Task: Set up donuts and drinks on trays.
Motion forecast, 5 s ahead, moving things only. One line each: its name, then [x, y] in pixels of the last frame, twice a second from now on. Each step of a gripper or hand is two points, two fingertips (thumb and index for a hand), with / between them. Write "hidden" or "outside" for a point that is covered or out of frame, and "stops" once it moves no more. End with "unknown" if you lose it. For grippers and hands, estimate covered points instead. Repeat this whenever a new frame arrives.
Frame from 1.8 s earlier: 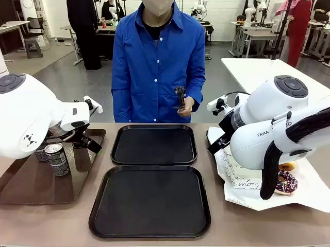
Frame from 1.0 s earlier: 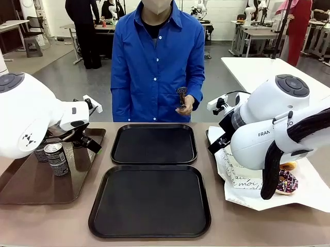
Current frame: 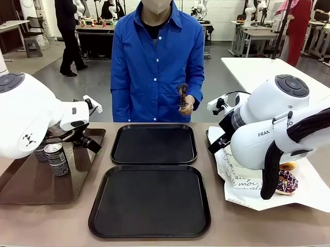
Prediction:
metal tongs: [183, 97] [183, 96] [181, 96] [181, 97] [181, 97] [180, 98] [180, 98] [191, 100] [204, 102] [249, 108] [281, 115]
hand on the right: [184, 100]/[179, 109] [184, 100]/[179, 109] [183, 100]/[178, 109] [183, 100]/[178, 109] [182, 100]/[178, 109] [182, 100]/[177, 110] [182, 100]/[177, 110] [192, 100]/[190, 110] [205, 99]/[205, 110] [250, 101]/[258, 109] [281, 105]/[292, 112]
robot's left gripper: [99, 152]/[82, 141] [95, 136]/[77, 126] [61, 140]/[44, 129] [61, 126]/[45, 125] [21, 106]/[12, 125] outside outside outside outside outside [27, 111]/outside
robot's right gripper: [228, 140]/[211, 151] [242, 124]/[222, 133] [265, 133]/[244, 143] [256, 131]/[244, 131] [289, 127]/[302, 106] [303, 141]/[308, 116] outside outside stops

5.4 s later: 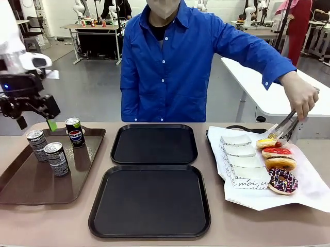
silver patterned drink can: [57, 160] [57, 160] [57, 160] [57, 160] [57, 160] [57, 160] [57, 160] [57, 160] [57, 160] [56, 159] [47, 146]
metal tongs: [291, 120] [285, 117] [279, 113] [268, 109] [258, 106] [250, 103] [238, 98] [206, 98] [180, 99] [187, 98] [212, 87]
yellow iced donut: [270, 144] [267, 142] [263, 139] [264, 122] [263, 107] [253, 104] [235, 98] [191, 99] [155, 101] [155, 113] [167, 129]
white paper box with script: [236, 144] [236, 144] [236, 144] [236, 144] [236, 144] [236, 144] [221, 130] [183, 122] [153, 115] [156, 120] [167, 137]
hand on the left: outside outside outside outside [202, 123]/[208, 128] [217, 133]/[222, 139] [209, 124]/[212, 131] [173, 113]/[174, 120] [144, 105]/[143, 112] [145, 109]/[145, 116] [155, 127]/[155, 134]
hand on the right: [293, 110]/[301, 120] [287, 107]/[294, 115] [281, 103]/[287, 111] [265, 105]/[269, 111] [250, 105]/[254, 111] [244, 100]/[247, 107] [234, 96]/[237, 103] [211, 95]/[210, 103] [192, 96]/[189, 103] [192, 95]/[191, 103] [208, 89]/[205, 97]
robot's left gripper: [54, 131]/[27, 130] [60, 143]/[32, 140] [62, 145]/[35, 143] [70, 148]/[46, 146] [67, 147]/[42, 144] [64, 153]/[39, 151] [66, 155]/[41, 154] [69, 157]/[45, 156] [68, 159]/[51, 158] [65, 160]/[52, 160] [56, 143]/[39, 140]

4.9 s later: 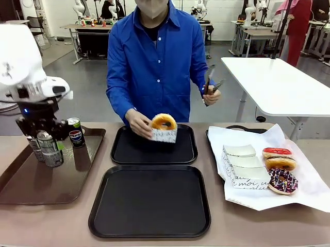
silver patterned drink can: [50, 149] [34, 134] [35, 135] [59, 134] [115, 132] [131, 138] [100, 142] [57, 143] [58, 142] [60, 142] [79, 138]
metal tongs: [211, 87] [217, 84] [210, 86] [199, 86] [195, 86] [206, 85] [218, 85] [224, 85] [220, 86] [221, 96] [272, 119]
yellow iced donut: [163, 125] [181, 145] stops
white paper box with script: [163, 134] [181, 151] stops
white paper box with script: [239, 154] [239, 154] [239, 154] [239, 154] [239, 154] [239, 154] [239, 154] [235, 148] [203, 120] [144, 110] [134, 109]
hand on the left: [152, 123]/[152, 130] [169, 143]/[170, 151] [133, 109]/[131, 115] [117, 121]/[114, 125] outside [140, 111]/[141, 116] [188, 121]/[190, 127] [221, 136]/[223, 144] [192, 109]/[192, 120] [137, 100]/[134, 109] [130, 99]/[125, 108]
hand on the right: [207, 90]/[204, 97] [211, 88]/[208, 96] [205, 90]/[203, 97] [194, 89]/[191, 97] [191, 90]/[187, 98] [201, 89]/[197, 97] [211, 89]/[208, 97] [217, 89]/[214, 97] [216, 90]/[214, 98] [226, 95]/[228, 104] [274, 110]/[285, 120]
robot's left gripper: [59, 149]/[43, 146] [45, 134]/[27, 130] [46, 136]/[28, 133] [71, 135]/[55, 130] [128, 132]/[116, 128] [140, 142]/[129, 137] [107, 131]/[93, 126] [65, 145]/[52, 139] [67, 143]/[53, 137] [67, 143]/[54, 137] [87, 142]/[75, 136]

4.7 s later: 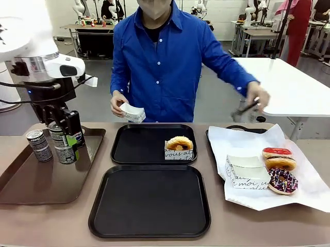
silver patterned drink can: [63, 143] [89, 135] [107, 137] [118, 140] [121, 144] stops
metal tongs: [247, 107] [288, 128] [282, 125] [277, 120] [267, 112] [259, 108] [254, 109] [255, 111] [253, 111] [221, 99] [189, 87]
red iced donut: [277, 154] [277, 154] [267, 147] [261, 142] [256, 137] [252, 135] [250, 134] [252, 133] [246, 128] [206, 108] [166, 89]
white paper box with script: [133, 113] [135, 107] [138, 107] [139, 107] [139, 106] [139, 106] [140, 106] [141, 106] [142, 106] [146, 106] [150, 107]
hand on the left: [128, 102]/[123, 111] [131, 97]/[127, 107] [133, 97]/[129, 107] [133, 97]/[129, 106] [134, 96]/[130, 106] [134, 96]/[130, 105] [134, 96]/[130, 105] [135, 96]/[131, 106] [135, 96]/[132, 106] [137, 97]/[136, 105] [139, 98]/[140, 104]
hand on the right: [250, 102]/[260, 110] [290, 115]/[301, 126] [285, 112]/[295, 122] [281, 107]/[289, 115] [270, 99]/[277, 106] [262, 94]/[268, 101] [257, 95]/[264, 100] [257, 98]/[264, 103] [254, 99]/[261, 105] [226, 92]/[228, 98] [199, 85]/[195, 91]
robot's left gripper: [73, 144]/[60, 138] [97, 137]/[84, 132] [117, 137]/[105, 133] [126, 142]/[114, 138] [129, 145]/[117, 140] [134, 143]/[116, 136] [132, 139]/[112, 132] [105, 142]/[84, 133] [91, 146]/[69, 137] [94, 145]/[72, 136] [72, 116]/[49, 115]

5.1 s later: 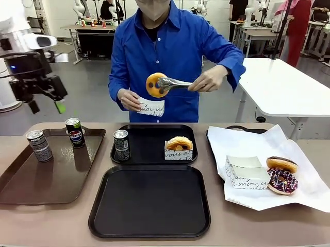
metal tongs: [183, 84] [177, 92] [203, 87] [216, 94] [220, 97] [220, 95] [212, 98] [205, 96] [206, 96] [207, 98] [215, 101]
red iced donut: [158, 85] [151, 94] [146, 85] [160, 129] [181, 188] [180, 202] stops
white paper box with script: [151, 107] [151, 105] [149, 94] [164, 143] [180, 197] [181, 208] stops
hand on the left: [140, 98]/[141, 103] [140, 96]/[141, 102] [135, 86]/[137, 91] [147, 125]/[147, 140] [164, 180]/[165, 196] [161, 147]/[164, 157] [133, 121]/[131, 126] [118, 120]/[116, 124] [118, 121]/[115, 124] [119, 121]/[116, 124] [146, 116]/[145, 120]
hand on the right: [193, 84]/[189, 90] [185, 90]/[181, 96] [210, 91]/[205, 99] [217, 96]/[212, 105] [218, 97]/[214, 105] [215, 98]/[211, 106] [206, 98]/[202, 108] [197, 95]/[191, 104] [197, 96]/[190, 105] [200, 97]/[192, 106] [209, 98]/[200, 108]
robot's left gripper: [64, 113]/[40, 113] [37, 116]/[12, 120] [34, 118]/[8, 120] [34, 119]/[8, 121] [34, 119]/[8, 121] [44, 126]/[19, 127] [46, 132]/[21, 131] [45, 137]/[20, 137] [47, 142]/[24, 142] [50, 146]/[28, 146] [53, 144]/[30, 145]

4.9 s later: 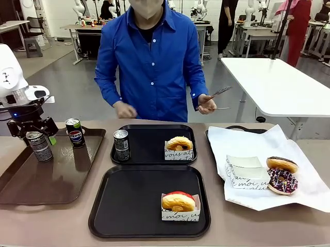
silver patterned drink can: [40, 146] [40, 146] [39, 146] [37, 146] [21, 142] [5, 138] [6, 139] [33, 144] [73, 150] [97, 158] [103, 162]
metal tongs: [213, 101] [222, 101] [228, 101] [229, 101] [228, 99] [225, 100] [239, 110] [270, 124] [292, 136] [293, 133] [261, 109]
chocolate iced donut: [282, 165] [282, 165] [282, 165] [282, 165] [282, 165] [282, 165] [282, 165] [282, 165] [282, 165] [278, 158] [244, 124]
white paper box with script: [244, 166] [244, 166] [244, 165] [244, 164] [243, 161] [227, 140] [166, 112] [134, 103] [136, 103] [141, 103] [144, 105]
hand on the left: [136, 112]/[135, 116] [186, 131]/[189, 137] [219, 146]/[224, 153] [226, 152]/[230, 160] [229, 149]/[232, 160] [214, 128]/[215, 141] [158, 101]/[156, 113] [130, 93]/[125, 104] [132, 93]/[127, 103] [136, 94]/[132, 104] [138, 96]/[134, 106]
hand on the right: [208, 99]/[199, 108] [216, 97]/[206, 107] [221, 96]/[210, 107] [223, 97]/[212, 107] [221, 95]/[211, 105] [219, 95]/[208, 105] [229, 103]/[231, 110] [266, 111]/[278, 118] [293, 125]/[302, 135] [294, 126]/[300, 135] [269, 101]/[272, 109]
robot's left gripper: [53, 144]/[30, 145] [50, 145]/[33, 146] [44, 147]/[38, 147] [47, 146]/[33, 146] [23, 141]/[8, 139] [8, 135]/outside [9, 137]/outside [36, 143]/[23, 138] [79, 153]/[70, 143] [100, 165]/[92, 155] [106, 166]/[97, 157]

